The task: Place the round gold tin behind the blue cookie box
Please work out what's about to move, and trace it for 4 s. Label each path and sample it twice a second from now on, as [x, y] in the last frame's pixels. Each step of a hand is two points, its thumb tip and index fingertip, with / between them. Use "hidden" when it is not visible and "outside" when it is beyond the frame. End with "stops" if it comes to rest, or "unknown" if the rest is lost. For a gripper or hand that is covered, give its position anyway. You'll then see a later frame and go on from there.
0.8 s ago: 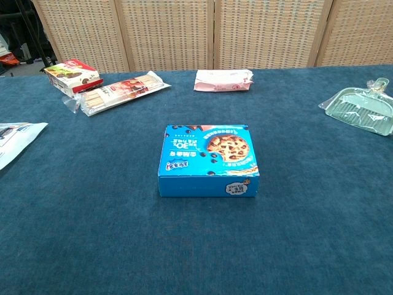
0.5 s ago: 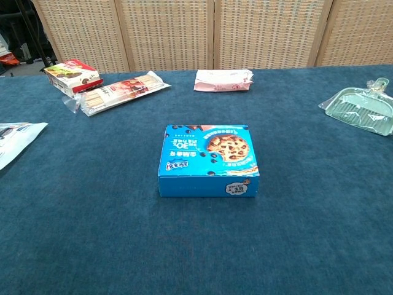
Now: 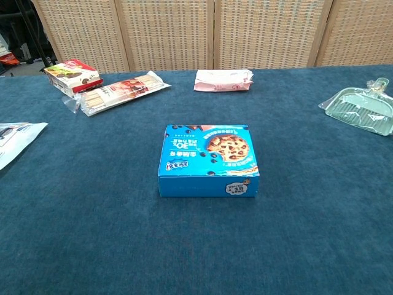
round gold tin: hidden hidden hidden [367, 133] [308, 111] [235, 104] [221, 115] [214, 120] [214, 120]
five-fingered robot hand: outside outside outside [389, 158]/[348, 111] [323, 129]/[296, 92] [243, 117]/[231, 88] [225, 120]/[211, 84] [217, 103]/[201, 60] [332, 83]/[341, 10]

